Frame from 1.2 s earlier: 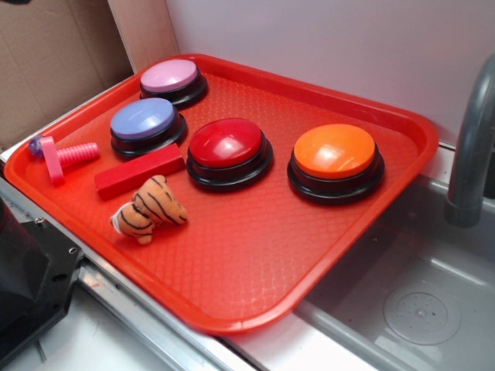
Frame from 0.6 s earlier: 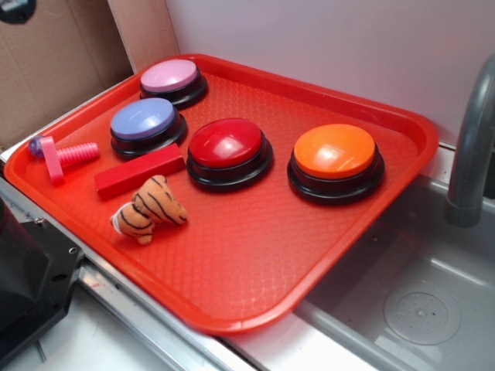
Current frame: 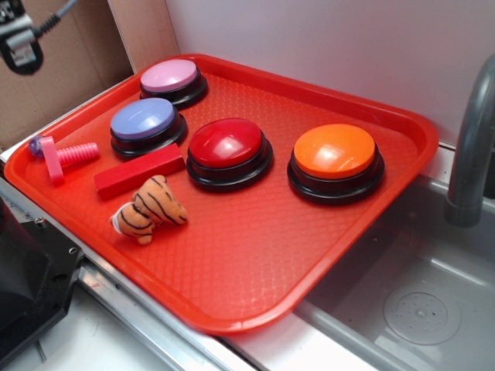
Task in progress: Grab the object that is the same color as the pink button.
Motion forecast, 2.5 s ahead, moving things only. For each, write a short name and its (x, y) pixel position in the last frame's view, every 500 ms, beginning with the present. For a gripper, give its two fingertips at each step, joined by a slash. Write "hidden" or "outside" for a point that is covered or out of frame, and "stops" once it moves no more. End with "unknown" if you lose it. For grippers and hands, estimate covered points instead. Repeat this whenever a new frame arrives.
pink toy bolt: (66, 158) (66, 158) (66, 158) (64, 156) (56, 141) (47, 123)
robot's right gripper: (16, 45)/(34, 67) (18, 87)/(33, 112) (51, 130)/(62, 159) (70, 145)/(78, 172) (77, 153)/(81, 168) (62, 129)/(68, 141)

